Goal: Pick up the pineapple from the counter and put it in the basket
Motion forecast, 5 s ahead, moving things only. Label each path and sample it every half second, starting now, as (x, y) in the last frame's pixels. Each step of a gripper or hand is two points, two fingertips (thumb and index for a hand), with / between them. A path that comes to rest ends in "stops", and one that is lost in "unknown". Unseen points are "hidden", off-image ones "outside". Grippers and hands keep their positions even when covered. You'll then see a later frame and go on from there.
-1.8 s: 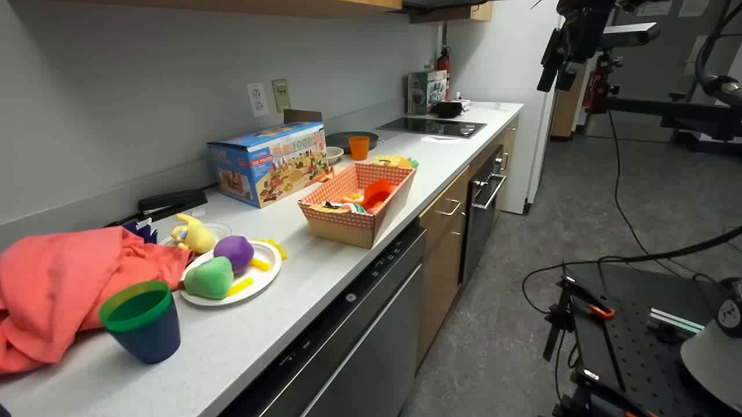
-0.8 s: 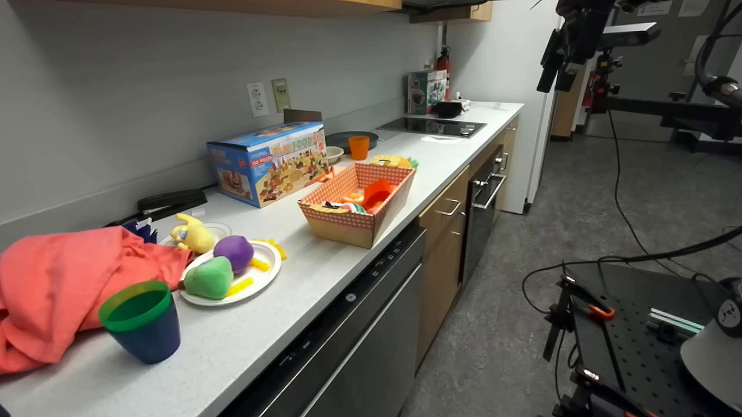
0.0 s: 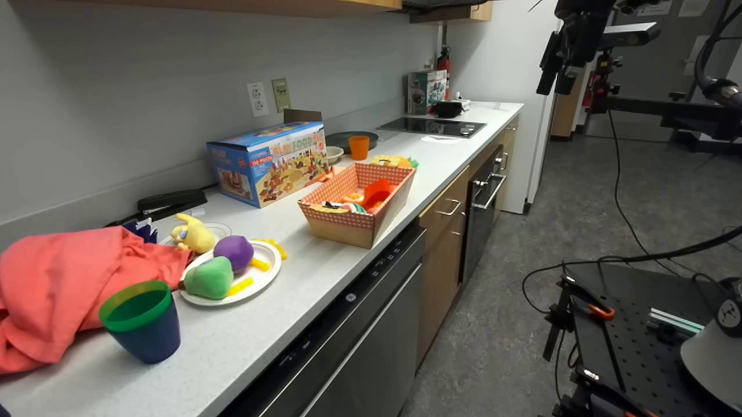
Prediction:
human hand: outside outside outside outside outside outside (687, 138)/(677, 150) (669, 133)/(660, 146) (650, 126)/(644, 136) (627, 120)/(621, 131) (605, 119)/(598, 129)
gripper: (542, 93)/(560, 94) (543, 93)/(560, 94) (543, 93)/(560, 94) (543, 94)/(560, 94) (533, 80)/(551, 79) (497, 67)/(506, 62) (458, 78)/(455, 75) (434, 98)/(425, 99) (443, 89)/(429, 90) (447, 90)/(431, 89) (436, 81)/(417, 77)

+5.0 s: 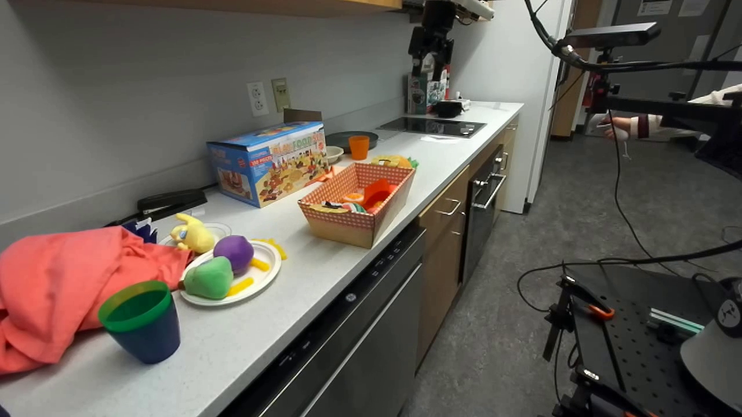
human hand: (605, 119)/(598, 129) (590, 140)/(582, 148) (587, 176)/(579, 184) (587, 175)/(579, 183) (588, 174)/(580, 182) (589, 176)/(581, 184) (591, 182)/(582, 190) (591, 185)/(583, 193) stops
gripper: (436, 81)/(417, 77) (423, 91)/(404, 90) (410, 121)/(392, 122) (413, 153)/(394, 154) (409, 137)/(390, 137) (414, 142)/(395, 143) (422, 159)/(403, 161) (416, 160)/(405, 161) (411, 160)/(399, 162) (411, 157)/(393, 161) (408, 162)/(398, 164)

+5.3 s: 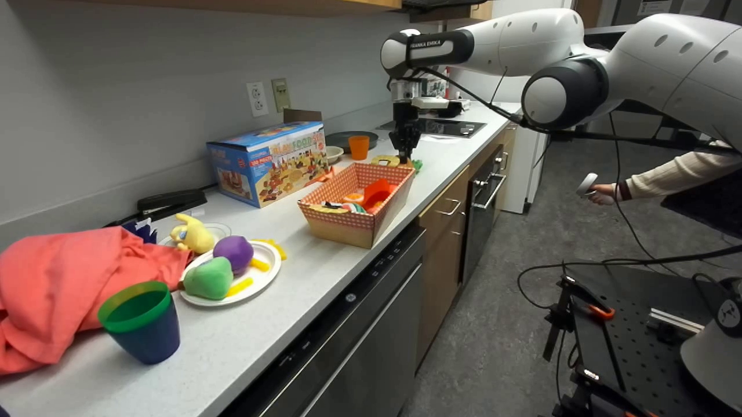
plush pineapple toy: (402, 168) (402, 166) (394, 144) (383, 111) (363, 97) (326, 75) (336, 92) (347, 109) (350, 125) (346, 138) (344, 143)
human hand: (594, 188)/(586, 196) (599, 171)/(592, 179) (616, 111)/(607, 118) (614, 99)/(605, 109) (615, 118)/(604, 130) (626, 129)/(612, 144) (641, 150)/(625, 161) (657, 170)/(639, 178) (678, 188)/(657, 195) (709, 198)/(689, 205) (733, 200)/(715, 207)
gripper: (408, 162)/(405, 163) (406, 163)/(404, 163) (398, 136)/(397, 136) (390, 103)/(388, 103) (373, 86)/(371, 86) (326, 62)/(325, 62) (337, 87)/(336, 87) (358, 102)/(357, 102) (358, 115)/(357, 116) (349, 127)/(349, 128) (353, 137)/(352, 137)

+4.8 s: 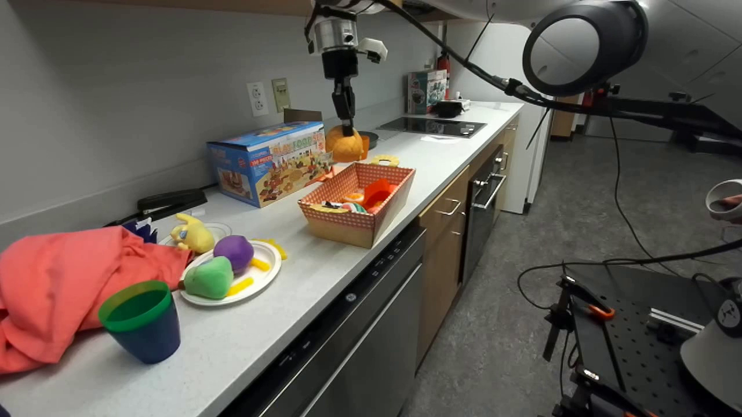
plush pineapple toy: (344, 145) (343, 140) (342, 136) (340, 120) (340, 99) (338, 82) (350, 34) (371, 33) (374, 48) (373, 76) (373, 108)
human hand: (733, 200)/(715, 207) outside outside outside outside outside outside outside (735, 168)/(720, 176) outside outside
gripper: (351, 135)/(350, 135) (355, 135)/(354, 136) (348, 126)/(347, 127) (348, 113)/(347, 113) (351, 86)/(350, 86) (348, 73)/(347, 73) (362, 24)/(360, 24) (382, 22)/(381, 21) (385, 39)/(383, 39) (382, 65)/(381, 64) (377, 102)/(376, 102)

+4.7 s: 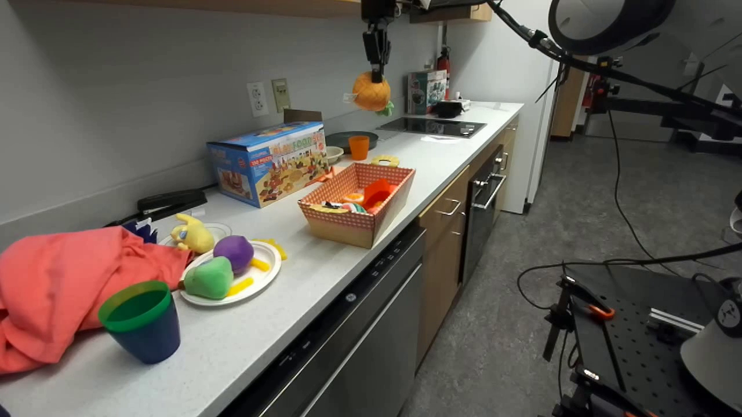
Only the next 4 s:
plush pineapple toy: (372, 93) (374, 121) (375, 149) (379, 166) (376, 170) (367, 172) stops
human hand: outside outside outside outside outside (738, 186)/(728, 196) (732, 160)/(718, 170) (736, 156)/(725, 166) outside
gripper: (380, 83)/(379, 83) (377, 116)/(376, 116) (379, 140)/(378, 141) (384, 154)/(381, 156) (386, 153)/(378, 159) (388, 147)/(378, 154) (394, 126)/(383, 132) (406, 107)/(394, 112) (406, 106)/(394, 111)

